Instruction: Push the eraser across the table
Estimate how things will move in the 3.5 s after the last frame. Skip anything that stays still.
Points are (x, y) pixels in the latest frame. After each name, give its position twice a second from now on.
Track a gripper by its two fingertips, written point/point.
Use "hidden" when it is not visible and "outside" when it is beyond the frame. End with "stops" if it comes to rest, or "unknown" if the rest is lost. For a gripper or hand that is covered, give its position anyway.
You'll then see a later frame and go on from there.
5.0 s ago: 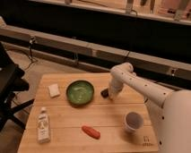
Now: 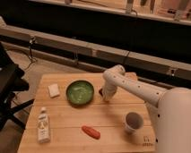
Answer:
black eraser: (105, 90) (105, 90) (105, 90) (103, 88) (100, 88) (98, 87) stops
robot's right gripper: (104, 100)/(104, 99) (106, 97)/(106, 96) (110, 91)/(110, 91) (108, 89)/(108, 88) (107, 89)/(106, 88) (103, 89)/(102, 88) (101, 89)/(100, 88) (101, 89)/(100, 88)

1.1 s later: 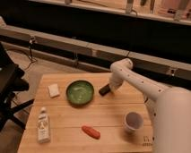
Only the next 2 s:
black eraser: (105, 90) (103, 88) (100, 88) (98, 87) (97, 87)
robot's right gripper: (110, 91)/(110, 90) (108, 89)/(107, 88) (105, 89)/(105, 88) (104, 89)/(103, 88) (101, 89)/(100, 88)

